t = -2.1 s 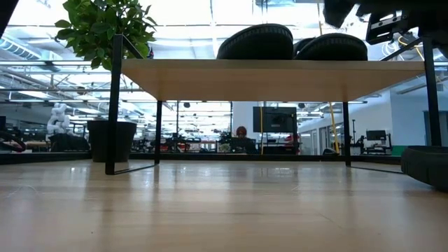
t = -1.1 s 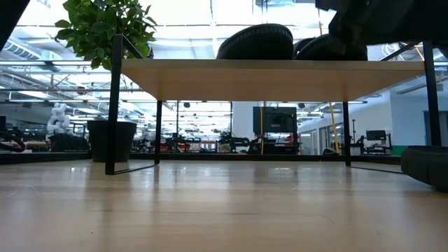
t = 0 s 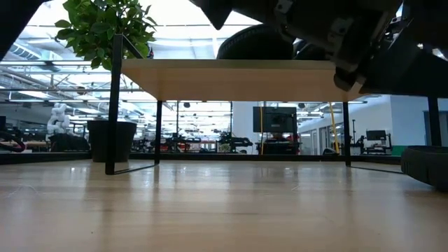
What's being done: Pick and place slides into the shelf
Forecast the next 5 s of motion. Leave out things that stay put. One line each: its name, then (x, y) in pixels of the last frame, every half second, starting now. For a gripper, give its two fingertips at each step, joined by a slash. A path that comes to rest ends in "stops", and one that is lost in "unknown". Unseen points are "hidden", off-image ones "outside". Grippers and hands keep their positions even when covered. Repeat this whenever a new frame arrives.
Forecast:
black slide sandal: (440, 165) (440, 165) (437, 145) (434, 126) (420, 43) (414, 13) hidden (416, 21) (423, 17) (424, 42) (418, 88)

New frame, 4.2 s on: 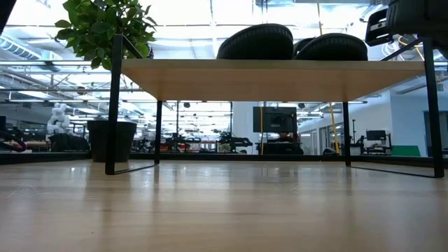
black slide sandal: (427, 14) (421, 60) (416, 106) (411, 144) (409, 151) (409, 151) (409, 151) (409, 151) (409, 151) (414, 155) (416, 150)
robot's left gripper: outside outside outside (429, 66)/(432, 63) (423, 55)/(444, 35) outside outside outside outside (420, 57)/outside outside

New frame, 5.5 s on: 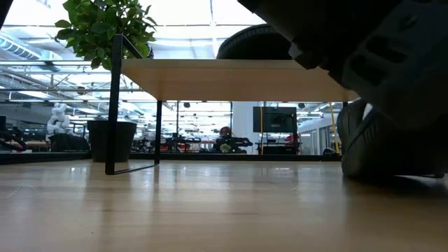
black slide sandal: (399, 134) (378, 130) (374, 130) (385, 140) (397, 151) stops
black slide sandal: (255, 45) (256, 48) (255, 55) stops
robot's left gripper: (415, 65)/(416, 65) (368, 81)/(368, 81) (362, 87)/(362, 87) (399, 88)/(411, 93) (397, 75)/(430, 87) (384, 95)/(413, 110) outside outside outside outside outside

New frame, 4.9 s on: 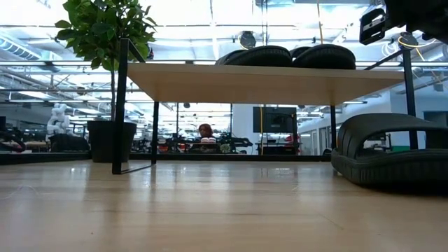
wooden shelf with black metal frame: (262, 102) (262, 102) (262, 102) (262, 102) (262, 102) (260, 102) (254, 100) (253, 99) (262, 98) (274, 99) (275, 100)
black slide sandal: (254, 57) (254, 57) (254, 57) (254, 57) (254, 57) (251, 57) (244, 54) (243, 53) (252, 52) (262, 52) (263, 53)
robot's left gripper: outside outside (129, 12)/(128, 1) (124, 37)/(116, 17) (130, 43)/(118, 23) (132, 44)/(121, 24) (137, 55)/(129, 36) (137, 55)/(129, 37) (143, 21)/(134, 6) (154, 37)/(150, 28) (161, 44)/(157, 35)
robot's right gripper: outside outside outside/(368, 3) (384, 16)/(363, 32) (395, 4)/(378, 25) (424, 18)/(404, 42) (427, 18)/(404, 45) (429, 8)/(403, 36) outside/(394, 24) outside/(393, 26) outside/(392, 19)

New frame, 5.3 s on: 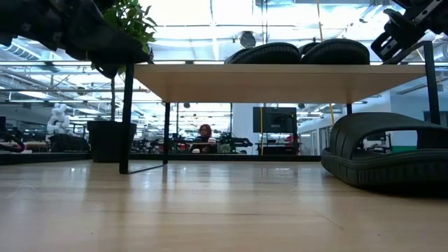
robot's left gripper: (158, 39)/(153, 29) (157, 39)/(151, 30) (160, 47)/(148, 27) (159, 47)/(144, 26) (147, 37)/(132, 10) (140, 3)/outside outside outside outside outside outside
robot's right gripper: outside/(391, 11) outside/(388, 18) (410, 0)/(385, 26) outside/(387, 24) outside/(400, 4) outside outside outside outside outside outside

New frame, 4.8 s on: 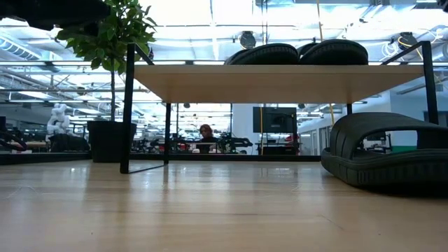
black slide sandal: (393, 153) (393, 153) (392, 153) (391, 154) (391, 154) (391, 154) (391, 154) (391, 154) (391, 152) (391, 146) (392, 141)
robot's right gripper: outside outside outside/(409, 100) (408, 140)/(382, 125) (417, 139)/(417, 139) (437, 69)/(435, 69) outside/(437, 65) (437, 119)/(392, 102) (418, 151)/(386, 132) (400, 165)/(397, 163) (398, 110)/(398, 110)

